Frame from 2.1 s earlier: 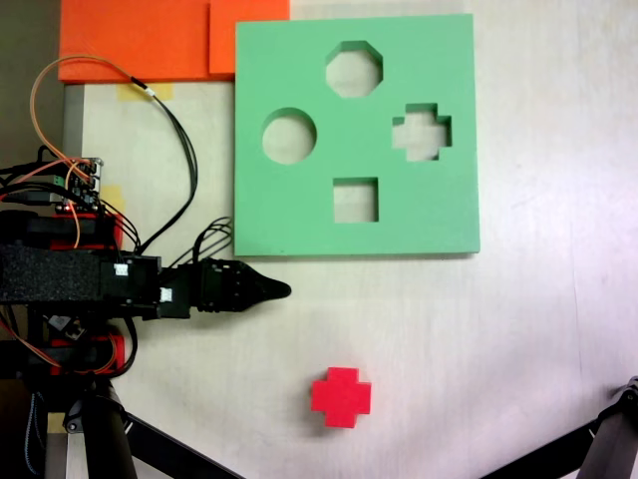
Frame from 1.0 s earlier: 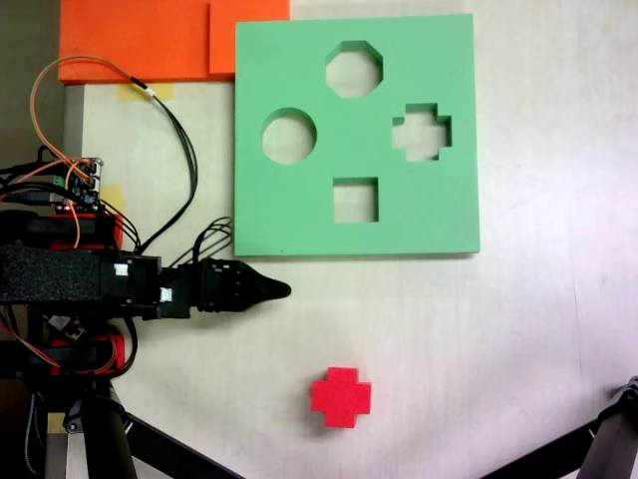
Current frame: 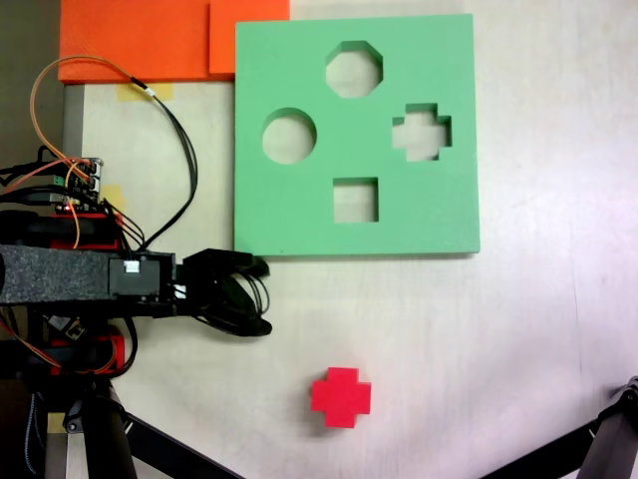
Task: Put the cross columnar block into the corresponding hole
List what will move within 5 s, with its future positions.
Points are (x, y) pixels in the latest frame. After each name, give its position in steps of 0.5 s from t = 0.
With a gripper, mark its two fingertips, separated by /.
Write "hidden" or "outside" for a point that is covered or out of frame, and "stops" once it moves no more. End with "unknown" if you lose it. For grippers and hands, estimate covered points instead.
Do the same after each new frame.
red cross-shaped block: (341, 397) (341, 397) (341, 397) (341, 397) (341, 397) (341, 397) (341, 397) (337, 396) (335, 374) (339, 295) (333, 176)
gripper: (296, 308)/(259, 279) (255, 335)/(214, 289) (313, 364)/(241, 284) (365, 395)/(292, 313) (384, 430)/(317, 343) (385, 437)/(322, 353) (359, 410)/(316, 354) (352, 413)/(311, 356) (355, 405)/(314, 349) (380, 296)/(323, 252) (370, 168)/(303, 145)

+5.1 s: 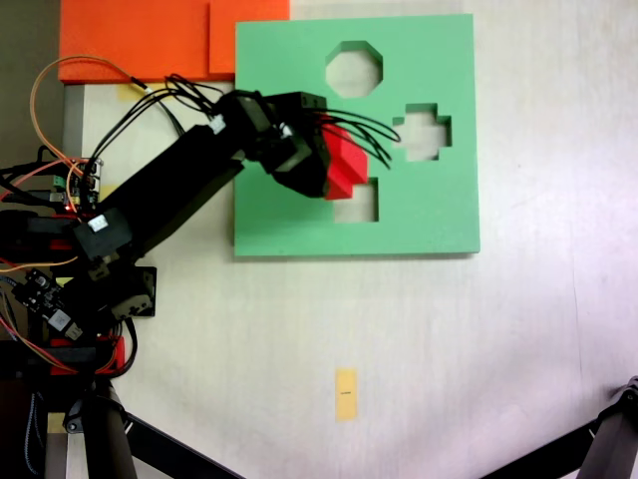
red cross-shaped block: (332, 152) (380, 142) (394, 131) (404, 120) (413, 118) (418, 116) (419, 116) (420, 117) stops
gripper: (373, 167)/(305, 145) (419, 155)/(355, 132) (440, 132)/(375, 113) (442, 130)/(378, 111) (446, 128)/(382, 111) (455, 121)/(391, 104) (452, 118)/(389, 102) (451, 122)/(388, 106) (454, 127)/(391, 110) (452, 133)/(391, 115) (448, 144)/(387, 125)

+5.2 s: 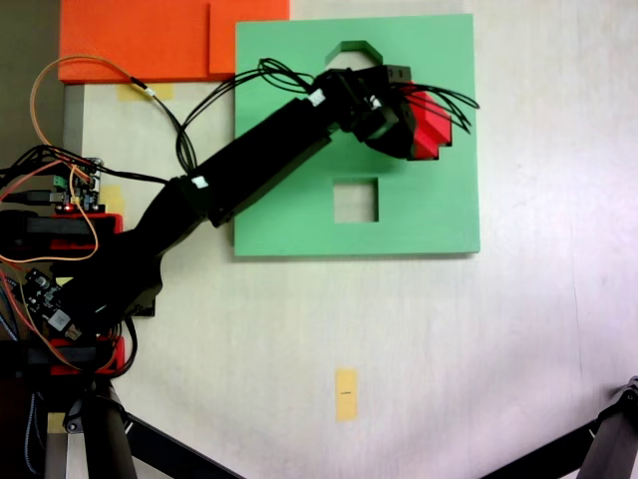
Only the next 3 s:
gripper: (450, 146)/(389, 126) (463, 160)/(404, 137) (478, 159)/(390, 127) (402, 107)/(306, 106) (358, 286)/(284, 267) (299, 305)/(247, 293) (289, 289)/(251, 287)

